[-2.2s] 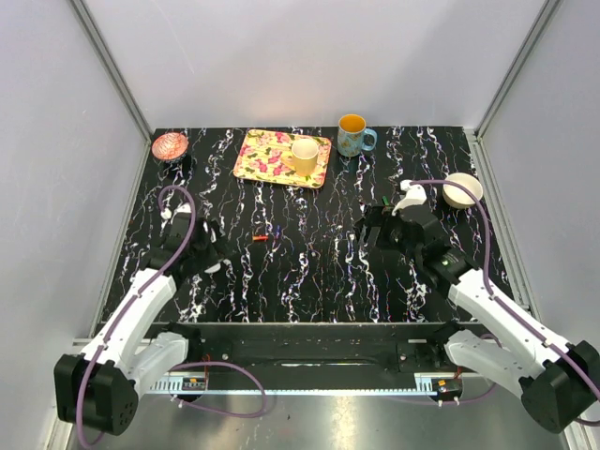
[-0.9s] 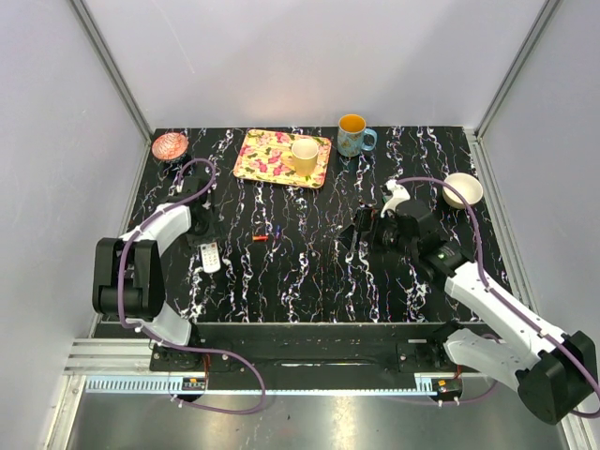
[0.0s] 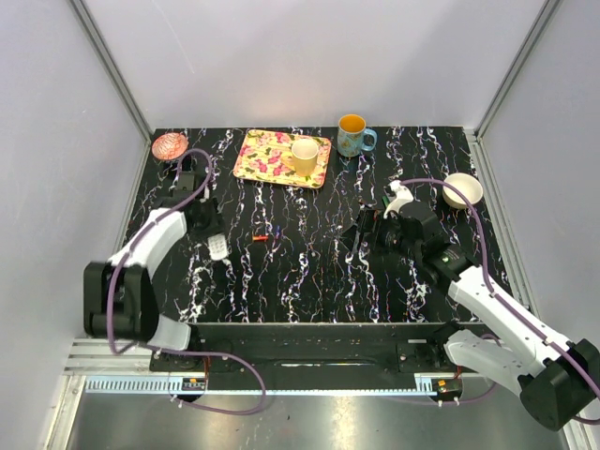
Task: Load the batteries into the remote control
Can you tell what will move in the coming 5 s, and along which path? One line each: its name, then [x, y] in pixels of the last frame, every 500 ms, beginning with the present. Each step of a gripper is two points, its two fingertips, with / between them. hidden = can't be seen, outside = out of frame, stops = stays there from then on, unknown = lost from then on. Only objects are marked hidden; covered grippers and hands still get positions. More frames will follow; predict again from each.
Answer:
white remote control: [215, 235] [277, 214] [302, 217] [315, 220] [317, 217] [315, 213] [318, 217] [326, 224] [328, 232] stops
left gripper: [206, 234]/[223, 231] [286, 214]/[279, 220] [309, 216]/[302, 222] [321, 219]/[314, 225] [324, 218]/[317, 223] [323, 215]/[316, 221] [321, 216]/[312, 223] [321, 215]/[312, 224] [332, 218]/[322, 227] [335, 219]/[324, 227] [337, 215]/[325, 225]
right gripper: [352, 253]/[339, 237] [329, 242]/[320, 235] [320, 243]/[313, 239] [317, 245]/[311, 241] [317, 245]/[311, 241] [317, 246]/[312, 243] [318, 248]/[318, 245] [322, 252]/[332, 249] stops

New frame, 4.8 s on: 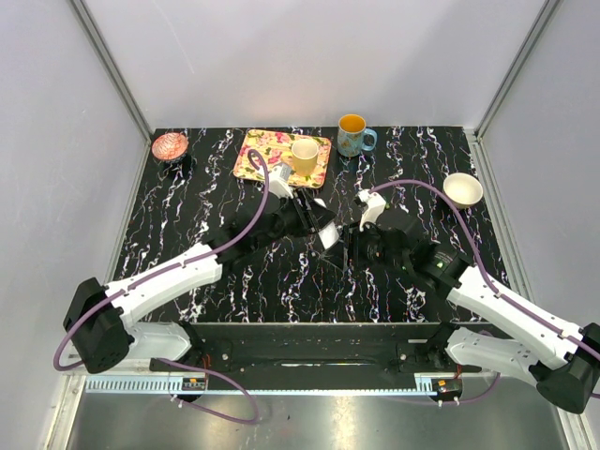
white remote control: [328, 231] [328, 230] [300, 232] [293, 225] [283, 225] [280, 225] stops
white battery cover: [333, 243] [332, 242] [308, 247] [301, 238] [294, 237] [291, 237] stops
left gripper: [337, 216]/[325, 225] [337, 215]/[325, 224] [308, 218]/[297, 229] [297, 211]/[288, 221] [287, 210]/[279, 222] [285, 210]/[277, 222] [285, 210]/[276, 222] [282, 209]/[273, 221] stops
right gripper: [321, 256]/[333, 252] [322, 256]/[333, 252] [315, 253]/[323, 258] [305, 247]/[312, 251] [308, 241]/[313, 249] [297, 238]/[304, 245] [292, 234]/[300, 243] [291, 235]/[299, 242] [291, 236]/[298, 243] [292, 236]/[298, 244] [296, 241]/[299, 245]

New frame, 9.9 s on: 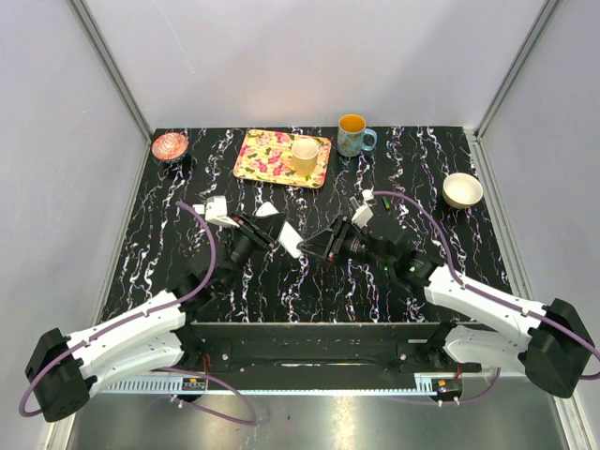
white remote control: [281, 230] [285, 232] [287, 234] [289, 235] [291, 238] [292, 239] [293, 238] [296, 238] [300, 243] stops
white battery cover: [292, 243] [294, 246] [296, 247] [297, 248] [299, 251] [300, 252] [301, 251] [304, 251] [307, 257] stops
left gripper: [286, 214]/[277, 226] [289, 217]/[280, 229] [292, 217]/[282, 230] [293, 218]/[284, 231] [296, 221]/[286, 232] [297, 221]/[287, 233] [297, 221]/[287, 232] [299, 220]/[289, 232] [304, 226]/[294, 236] stops
right gripper: [296, 246]/[301, 249] [301, 247]/[306, 251] [303, 249]/[307, 253] [304, 250]/[308, 254] [304, 250]/[309, 254] [304, 250]/[309, 254] [303, 250]/[308, 253] [315, 243]/[323, 250] [323, 258]/[316, 252] [321, 266]/[309, 254] [320, 267]/[307, 255]

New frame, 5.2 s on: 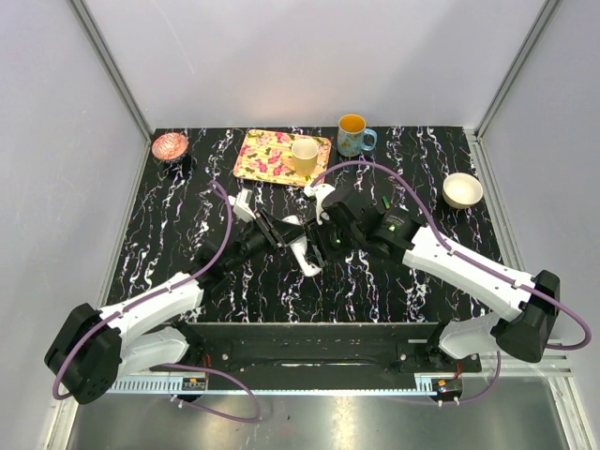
white remote control: [302, 246] [302, 246] [302, 246] [302, 246] [293, 243] [279, 238] [271, 243] [265, 255] [260, 258] [260, 263] [261, 263]
white battery cover: [307, 260] [308, 260] [308, 260] [329, 288] [322, 284] stops
left gripper: [306, 228]/[295, 238] [306, 228]/[295, 238] [307, 228]/[295, 238] [307, 229]/[296, 238] [298, 226]/[287, 236] [283, 222]/[272, 232] [274, 227]/[264, 237] [268, 239]/[258, 249] [265, 243]/[254, 252] stops
right gripper: [320, 267]/[307, 255] [321, 268]/[308, 256] [322, 267]/[309, 256] [322, 267]/[311, 256] [334, 262]/[323, 251] [352, 257]/[342, 246] [350, 261]/[340, 249] [344, 267]/[334, 255] [328, 283]/[316, 269] [323, 288]/[309, 273] [322, 289]/[309, 274]

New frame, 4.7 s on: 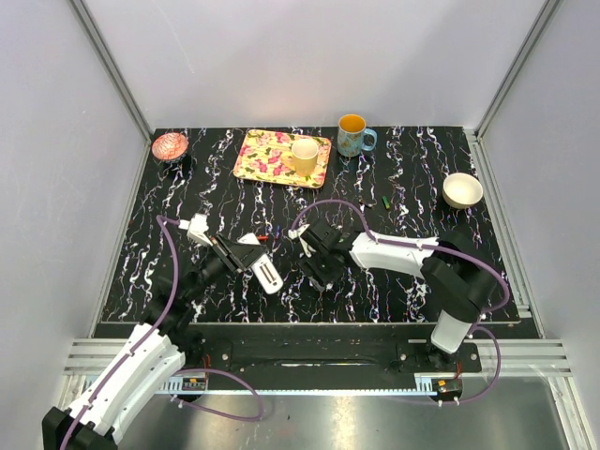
white remote control: [261, 263] [262, 264] [263, 265] [264, 265] [266, 263] [268, 265] [270, 270] stops
white battery cover: [321, 282] [321, 282] [323, 279] [329, 277] [334, 275] stops
left gripper: [265, 247]/[254, 257] [265, 248]/[255, 257] [267, 250]/[256, 259] [270, 249]/[258, 258] [272, 248]/[261, 257] [273, 249]/[262, 258] [277, 254]/[264, 263] stops
right gripper: [322, 291]/[307, 274] [323, 288]/[311, 274] [325, 282]/[316, 272] [334, 266]/[326, 257] [353, 244]/[346, 238] [366, 239]/[358, 235] [367, 233]/[360, 229] [361, 237]/[353, 233] [324, 247]/[318, 244] [311, 254]/[305, 250] [310, 256]/[304, 252]

